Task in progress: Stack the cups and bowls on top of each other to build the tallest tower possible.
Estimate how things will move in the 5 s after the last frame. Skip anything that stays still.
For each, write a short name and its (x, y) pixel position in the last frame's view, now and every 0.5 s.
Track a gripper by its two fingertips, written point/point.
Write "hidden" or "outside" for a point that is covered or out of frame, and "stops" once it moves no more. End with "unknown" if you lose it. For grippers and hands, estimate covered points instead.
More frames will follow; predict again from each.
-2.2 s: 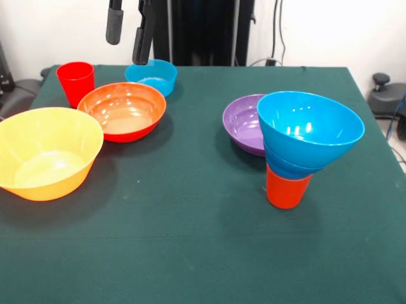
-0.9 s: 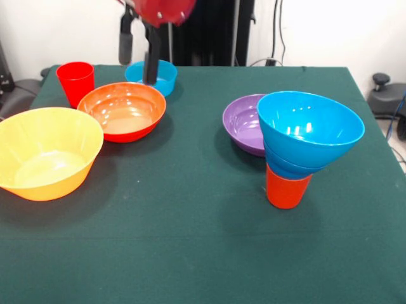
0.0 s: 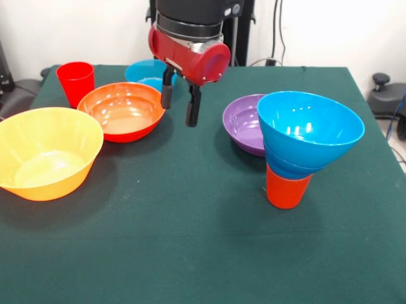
orange bowl: (122, 112) (122, 112) (122, 112) (122, 112) (122, 112) (122, 112) (122, 112) (122, 112) (122, 112) (119, 109) (111, 99)
red cup: (77, 84) (77, 84) (77, 84) (77, 84) (77, 84) (77, 84) (77, 84) (77, 84) (77, 84) (76, 84) (67, 78)
gripper: (186, 124)/(168, 111) (189, 121)/(171, 107) (190, 122)/(173, 109) (187, 137)/(171, 125) (190, 135)/(175, 124) (192, 131)/(177, 120) (188, 122)/(173, 111) (178, 115)/(164, 104) (169, 116)/(155, 105) (166, 120)/(153, 109) (148, 113)/(145, 111)

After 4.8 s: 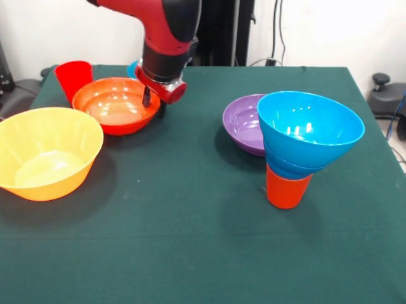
orange bowl: (116, 106) (105, 93) (109, 85) (115, 65) (118, 60) (138, 70) (181, 71) (225, 92) (263, 86) (291, 66) (325, 74)
red cup: (75, 83) (60, 72) (63, 69) stops
translucent blue bowl: (152, 77) (160, 73) stops
gripper: (163, 120)/(150, 109) (142, 111)/(140, 109) (139, 99)/(139, 99) (148, 77)/(148, 77) (148, 62)/(148, 62) (165, 79)/(165, 79) (220, 80)/(220, 80) (263, 100)/(263, 100) (304, 112)/(304, 112) (328, 91)/(328, 91) (360, 101)/(360, 101)

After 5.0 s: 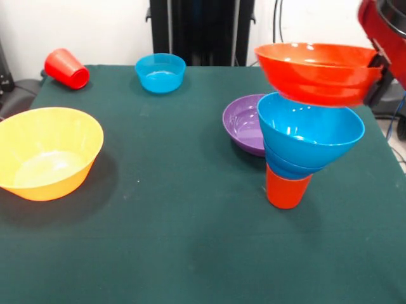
orange bowl: (322, 73) (354, 77) (349, 75) (343, 72) (336, 76) (319, 96) (308, 98) (310, 96) (326, 104) (331, 103) (318, 101)
gripper: (361, 101)/(361, 101) (388, 110)/(388, 110) (371, 110)/(371, 110) (360, 107)/(360, 107) (351, 112)/(351, 112) (334, 129)/(334, 129) (314, 129)/(314, 129) (311, 124)/(311, 124) (329, 131)/(329, 131) (342, 130)/(342, 130) (327, 129)/(327, 129)

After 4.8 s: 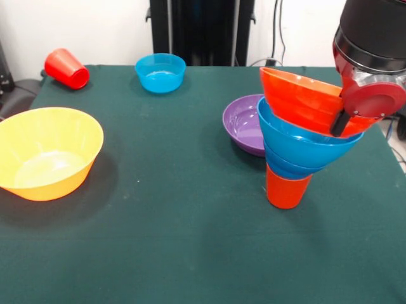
orange bowl: (320, 103) (312, 97) (316, 95) (323, 99) (314, 98) (298, 94) (297, 105) (302, 112) (298, 111) (294, 110) (294, 111)
large blue bowl: (309, 130) (309, 130) (309, 130) (309, 130) (307, 128) (304, 125) (303, 126) (305, 128) (301, 127) (298, 125) (298, 125)
gripper: (332, 130)/(332, 130) (315, 125)/(315, 125) (325, 120)/(325, 120) (342, 126)/(342, 126) (322, 128)/(322, 128) (295, 119)/(295, 119) (296, 135)/(296, 135) (309, 146)/(309, 146) (302, 160)/(299, 140) (309, 159)/(304, 136) (316, 154)/(309, 130)

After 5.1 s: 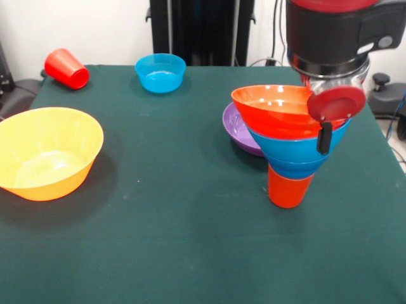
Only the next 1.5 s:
gripper: (318, 150)/(311, 127) (327, 107)/(318, 84) (323, 16)/outside outside

